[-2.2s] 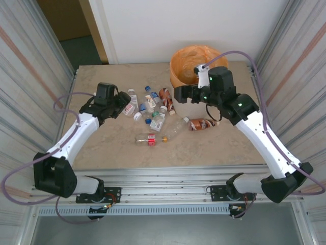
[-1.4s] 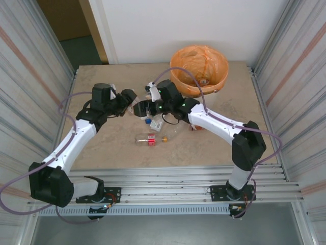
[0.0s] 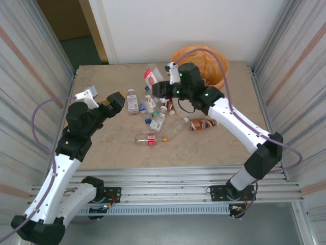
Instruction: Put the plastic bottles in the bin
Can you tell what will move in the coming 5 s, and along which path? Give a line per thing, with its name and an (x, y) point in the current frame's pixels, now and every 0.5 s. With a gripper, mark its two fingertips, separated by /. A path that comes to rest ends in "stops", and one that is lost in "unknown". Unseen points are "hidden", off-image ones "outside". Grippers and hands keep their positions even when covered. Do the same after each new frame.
clear bottle with red-white label and white cap: (155, 83) (191, 59) (191, 61) (189, 69) (189, 73) (189, 76) stops
robot's left gripper: (110, 100)/(122, 94) (109, 104)/(123, 98) (110, 106)/(124, 100) (109, 106)/(123, 100) (111, 107)/(124, 101) (113, 109)/(127, 102) (114, 103)/(130, 98) (117, 98)/(134, 96) (122, 101)/(136, 99) (124, 103)/(138, 101) (124, 104)/(135, 102)
robot's right gripper: (153, 88)/(160, 86) (186, 63)/(193, 64) (186, 64)/(193, 65) (185, 73)/(192, 74) (182, 72)/(193, 71) (189, 67)/(203, 65) (202, 71)/(223, 71) (213, 82)/(235, 84) (215, 89)/(237, 90) (212, 90)/(234, 91) (211, 90)/(233, 91)

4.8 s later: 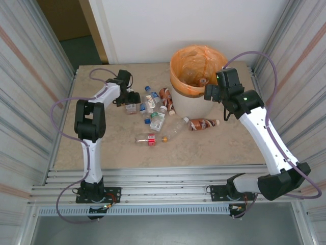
square clear bottle with white-purple label: (130, 102) (128, 102) (128, 102) (123, 101) (137, 95) (147, 93) (149, 92) (156, 85) (175, 69) (194, 54) (204, 56)
robot's left gripper: (124, 104)/(137, 102) (123, 105)/(134, 104) (124, 105)/(133, 104) (118, 106)/(128, 104) (131, 100)/(142, 102) (144, 95)/(154, 102) (146, 95)/(156, 102) (143, 93)/(159, 104) (130, 90)/(148, 103) (122, 90)/(142, 100) (117, 90)/(137, 96)
robot's right gripper: (211, 90)/(233, 91) (209, 90)/(231, 91) (208, 90)/(229, 92) (200, 88)/(221, 90) (180, 86)/(196, 87) (153, 90)/(168, 88) (147, 93)/(157, 92) (148, 92)/(154, 91) (159, 74)/(167, 72) (193, 50)/(202, 49) (200, 55)/(209, 53)

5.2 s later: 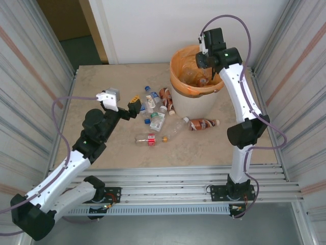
square clear bottle with white-purple label: (205, 61) (201, 68) (194, 77) (192, 80) stops
clear bottle with green cap: (151, 105) (151, 105) (151, 105) (151, 105) (151, 105) (151, 105) (151, 105) (150, 105) (149, 105) (149, 105) (145, 98)
robot's left gripper: (117, 90)/(137, 96) (116, 91)/(136, 96) (118, 92)/(138, 95) (121, 93)/(140, 95) (129, 97)/(147, 96) (139, 101)/(156, 99) (142, 104)/(157, 102) (142, 105)/(156, 104) (142, 107)/(155, 106) (143, 106)/(154, 105) (139, 97)/(151, 96)
robot's right gripper: (202, 60)/(210, 57) (200, 67)/(210, 63) (189, 64)/(206, 59) (188, 55)/(206, 51) (192, 68)/(212, 65) (206, 81)/(228, 82) (208, 83)/(230, 85) (207, 82)/(229, 84) (207, 83)/(228, 84) (207, 82)/(228, 84) (204, 83)/(224, 85)

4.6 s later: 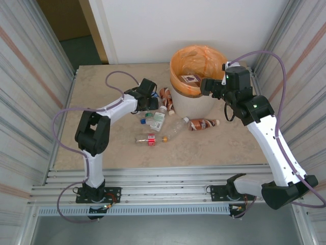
clear bottle with green cap: (149, 105) (144, 96) (150, 94) (154, 93) (156, 93) (157, 93) (175, 71) (199, 60) (199, 69) (196, 77) (192, 78)
robot's left gripper: (143, 106)/(154, 105) (138, 95)/(149, 95) (144, 91)/(156, 96) (152, 90)/(163, 97) (154, 90)/(165, 98) (150, 85)/(166, 99) (138, 84)/(156, 99) (123, 85)/(143, 90) (120, 89)/(140, 90) (122, 91)/(141, 92) (122, 92)/(141, 92)
robot's right gripper: (206, 82)/(228, 84) (200, 83)/(220, 85) (174, 80)/(191, 81) (155, 86)/(170, 86) (152, 88)/(162, 88) (154, 85)/(163, 85) (175, 57)/(185, 57) (198, 50)/(210, 51) (195, 58)/(208, 58) (190, 69)/(202, 68) (179, 72)/(195, 70)

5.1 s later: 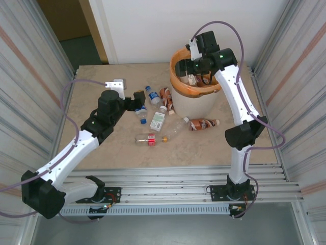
clear bottle with green cap: (192, 78) (184, 79) (183, 78) stops
Pepsi bottle with blue cap: (141, 110) (141, 110) (141, 110) (141, 110) (141, 110) (141, 110) (141, 110) (141, 110) (139, 110) (137, 108) (135, 103)
robot's left gripper: (122, 91)/(141, 92) (123, 92)/(141, 92) (124, 92)/(143, 92) (124, 93)/(143, 93) (119, 99)/(138, 98) (126, 105)/(143, 103) (131, 108)/(147, 107) (133, 108)/(147, 107) (133, 109)/(144, 109) (134, 110)/(143, 109) (130, 100)/(139, 98)
robot's right gripper: (179, 71)/(194, 69) (177, 69)/(188, 68) (181, 72)/(191, 72) (180, 68)/(195, 67) (197, 64)/(218, 64) (219, 88)/(241, 92) (224, 92)/(246, 98) (224, 90)/(246, 96) (224, 90)/(246, 96) (220, 89)/(242, 94) (198, 92)/(219, 93)

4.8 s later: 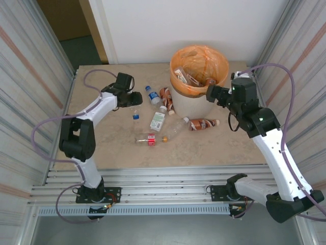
Pepsi bottle with blue cap: (135, 104) (135, 101) (136, 98) (136, 96) (137, 94) (146, 84) (177, 62) (197, 53) (199, 57) (197, 62) (197, 71)
robot's left gripper: (131, 102)/(139, 100) (130, 97)/(138, 95) (132, 95)/(139, 92) (133, 95)/(140, 92) (129, 95)/(140, 89) (114, 88)/(129, 83) (107, 92)/(123, 87) (107, 92)/(124, 88) (109, 93)/(125, 89) stops
robot's right gripper: (213, 89)/(234, 93) (169, 102)/(187, 99) (140, 115)/(153, 110) (136, 115)/(144, 112) (138, 112)/(142, 111) (143, 105)/(147, 104) (173, 78)/(177, 77) (196, 72)/(201, 73) (196, 74)/(200, 74) (196, 79)/(200, 79) (193, 80)/(203, 79)

